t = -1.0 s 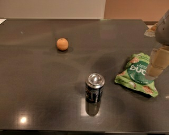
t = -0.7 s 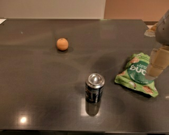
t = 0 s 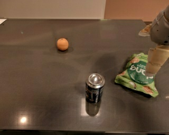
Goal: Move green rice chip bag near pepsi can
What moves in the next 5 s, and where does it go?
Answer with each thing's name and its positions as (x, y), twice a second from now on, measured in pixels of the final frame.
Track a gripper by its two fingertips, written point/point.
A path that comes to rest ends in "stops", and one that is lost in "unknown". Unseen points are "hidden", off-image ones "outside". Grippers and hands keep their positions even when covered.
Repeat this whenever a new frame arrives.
green rice chip bag: (138, 75) (138, 75) (138, 75) (138, 75) (138, 75) (138, 75) (138, 75) (137, 74) (136, 74) (135, 77) (133, 83)
robot gripper: (139, 35)/(149, 75) (133, 40)/(152, 78) (128, 45)/(156, 81) (127, 48)/(157, 81) (126, 52)/(159, 81) (125, 57)/(158, 81) (126, 67)/(153, 80) (128, 67)/(151, 79) (130, 67)/(148, 78) (128, 71)/(148, 82) (126, 76)/(146, 86)

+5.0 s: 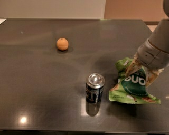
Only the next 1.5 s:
green rice chip bag: (133, 83) (129, 85) (123, 86) (120, 90)
pepsi can: (95, 88) (95, 88) (93, 88) (91, 87)
robot gripper: (126, 76)/(146, 86) (121, 79)/(141, 89) (116, 79)/(136, 90) (108, 71)/(148, 96)

